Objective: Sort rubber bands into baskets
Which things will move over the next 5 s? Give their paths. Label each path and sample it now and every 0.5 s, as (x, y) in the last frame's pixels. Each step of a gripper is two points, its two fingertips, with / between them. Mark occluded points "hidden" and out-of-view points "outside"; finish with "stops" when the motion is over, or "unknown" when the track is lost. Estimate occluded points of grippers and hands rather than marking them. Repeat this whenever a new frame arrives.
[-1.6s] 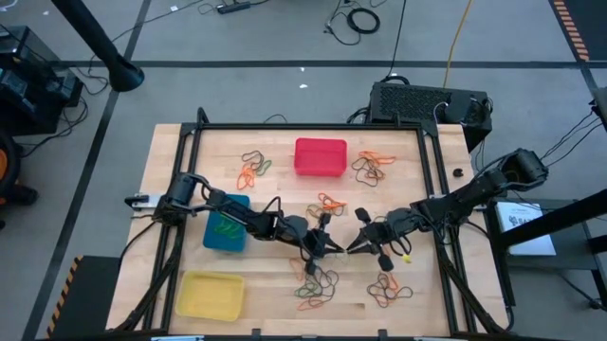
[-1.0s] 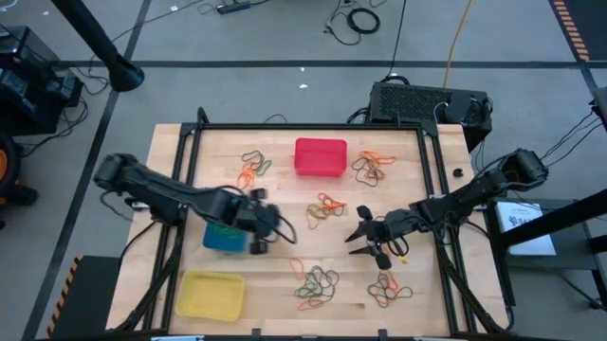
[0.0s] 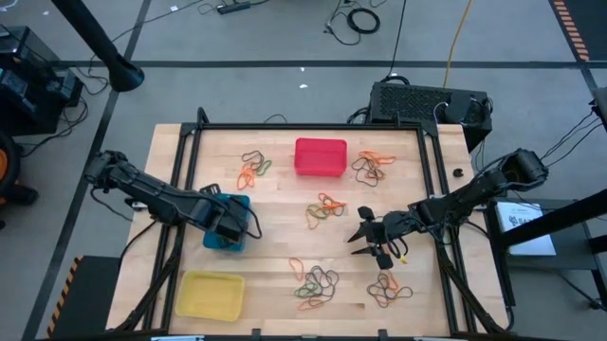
green rubber band: (317, 211) (317, 211) (317, 211) (317, 211) (317, 211) (316, 211) hidden hidden hidden hidden (230, 214)
robot's left gripper: (227, 212)/(229, 218) (273, 190)/(275, 197) (322, 201)/(323, 209) (318, 200)/(318, 207) (314, 199)/(315, 206) (323, 206)/(323, 206) (281, 216)/(281, 216) (229, 212)/(229, 212) (222, 206)/(224, 211) (245, 189)/(248, 196) (266, 164)/(270, 169)
robot's right gripper: (352, 253)/(348, 243) (351, 253)/(348, 243) (351, 253)/(348, 243) (350, 255)/(347, 245) (345, 244)/(344, 234) stops

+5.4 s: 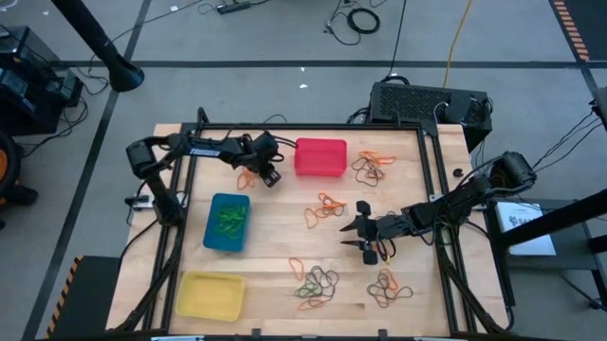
robot's left gripper: (267, 166)/(271, 171) (268, 162)/(272, 167) (266, 164)/(270, 168) (282, 180)/(282, 180) (248, 207)/(248, 207) (230, 210)/(230, 211) (228, 204)/(230, 209) (274, 216)/(275, 222) (298, 272)/(296, 278) (301, 293)/(299, 299) (298, 290)/(297, 296)

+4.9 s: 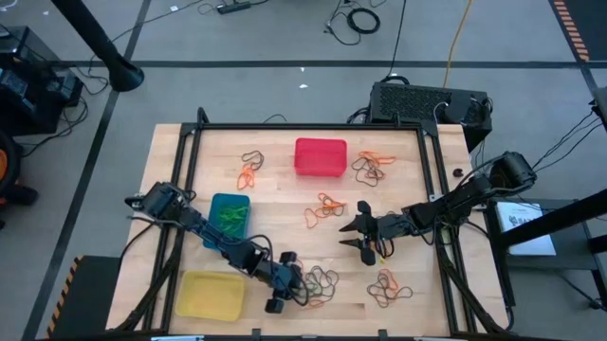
green rubber band: (306, 288) (306, 288) (306, 288) (304, 287) hidden hidden hidden hidden hidden hidden (229, 223)
black rubber band: (316, 278) (316, 278) (316, 278) (316, 278) (312, 275) (307, 262) stops
robot's left gripper: (300, 290)/(298, 296) (296, 289)/(294, 295) (298, 287)/(296, 293) (296, 290)/(296, 290) (301, 270)/(301, 271) (268, 235)/(268, 235) (236, 210)/(236, 210) (219, 205)/(219, 205) (227, 206)/(227, 211) (246, 205)/(246, 214) (331, 219)/(331, 229)
robot's right gripper: (340, 242)/(340, 231) (340, 242)/(340, 231) (340, 242)/(340, 231) (340, 242)/(340, 231) (340, 242)/(340, 231) (341, 242)/(340, 231) (341, 242)/(340, 231) (342, 242)/(341, 231) (342, 242)/(341, 231) (350, 238)/(350, 227) (384, 233)/(385, 223)

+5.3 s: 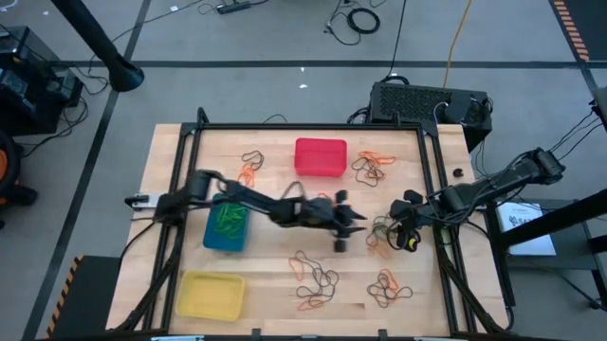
green rubber band: (380, 230) (380, 230) (380, 230) (380, 230) (379, 229) hidden hidden hidden hidden hidden (228, 221)
robot's left gripper: (368, 221)/(368, 230) (381, 218)/(383, 226) (378, 219)/(379, 227) (377, 222)/(377, 228) (381, 225)/(381, 225) (368, 223)/(368, 223) (308, 205)/(308, 205) (257, 191)/(257, 191) (220, 198)/(220, 198) (227, 214)/(228, 217) (232, 208)/(234, 215)
robot's right gripper: (392, 231)/(394, 222) (392, 231)/(394, 221) (391, 229)/(393, 220) (391, 229)/(393, 220) (391, 229)/(393, 220) (391, 229)/(392, 220) (382, 226)/(383, 216) (355, 223)/(355, 212) (344, 230)/(344, 219) stops

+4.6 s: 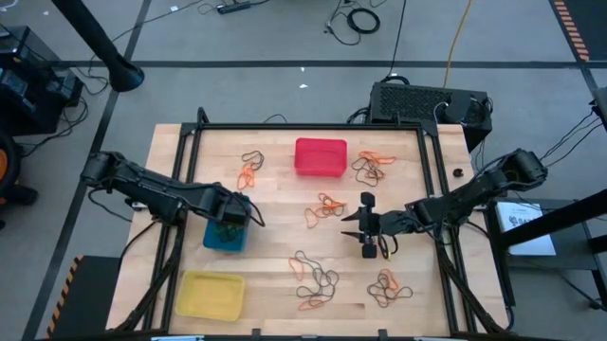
robot's left gripper: (226, 212)/(228, 217) (245, 210)/(247, 217) (307, 217)/(307, 224) (323, 212)/(324, 219) (325, 212)/(326, 218) (323, 215)/(323, 219) (329, 218)/(329, 218) (278, 251)/(278, 251) (231, 282)/(231, 282) (222, 297)/(222, 297) (222, 294)/(225, 299)

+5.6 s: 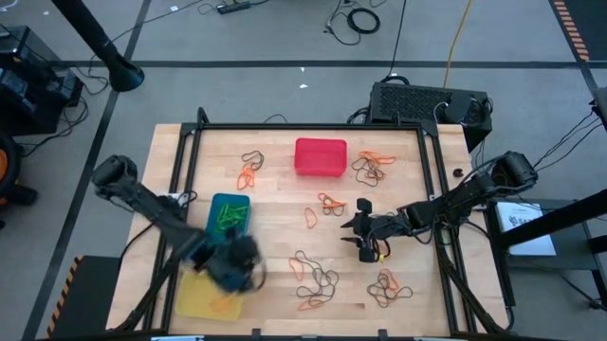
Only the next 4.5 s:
robot's left gripper: (263, 252)/(264, 258) (264, 168)/(268, 171) (255, 168)/(259, 172) (251, 168)/(254, 172) (248, 172)/(251, 176) (249, 169)/(249, 169) (241, 190)/(241, 190) (220, 252)/(220, 252) (211, 294)/(211, 294) (216, 308)/(216, 309)
robot's right gripper: (341, 238)/(341, 228) (345, 242)/(345, 232) (350, 253)/(349, 243) (350, 253)/(349, 243) (350, 253)/(349, 243) (352, 257)/(351, 247) (351, 257)/(351, 247) (350, 253)/(350, 243) stops

